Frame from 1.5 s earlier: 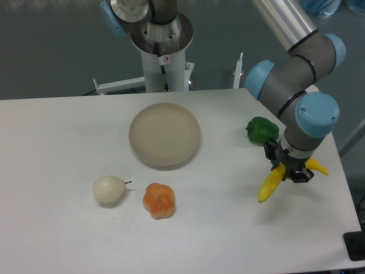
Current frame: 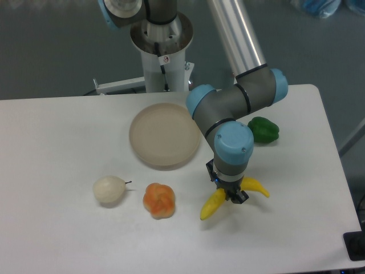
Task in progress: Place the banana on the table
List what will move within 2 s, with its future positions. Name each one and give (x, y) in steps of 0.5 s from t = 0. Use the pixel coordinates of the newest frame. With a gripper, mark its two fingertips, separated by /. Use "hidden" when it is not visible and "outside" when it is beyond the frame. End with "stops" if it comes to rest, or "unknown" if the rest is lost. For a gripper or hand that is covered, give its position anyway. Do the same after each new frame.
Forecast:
gripper: (225, 195)/(222, 192) (229, 195)/(222, 187) (244, 200)/(224, 176) (293, 184)/(270, 160) (317, 179)/(292, 155)

